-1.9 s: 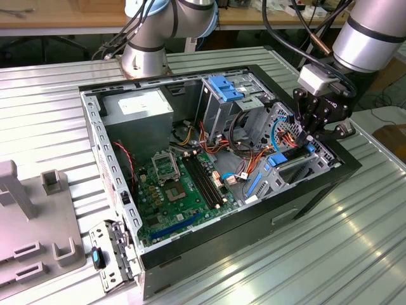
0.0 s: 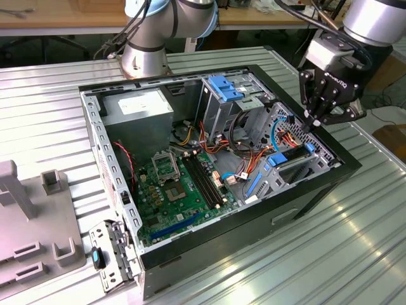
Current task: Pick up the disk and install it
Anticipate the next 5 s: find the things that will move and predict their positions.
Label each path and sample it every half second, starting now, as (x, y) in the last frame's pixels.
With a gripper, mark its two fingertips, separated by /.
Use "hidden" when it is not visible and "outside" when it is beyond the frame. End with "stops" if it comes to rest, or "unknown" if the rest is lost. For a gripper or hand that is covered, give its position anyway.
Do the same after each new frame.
gripper: (310, 129)/(310, 129) (310, 121)/(311, 121) (306, 117)/(306, 117) (302, 113)/(302, 114) (295, 112)/(295, 112) (292, 113)/(292, 113) (292, 113)/(292, 113) (292, 113)/(292, 113) (291, 112)/(293, 114) (287, 108)/(298, 117) (286, 107)/(298, 118)

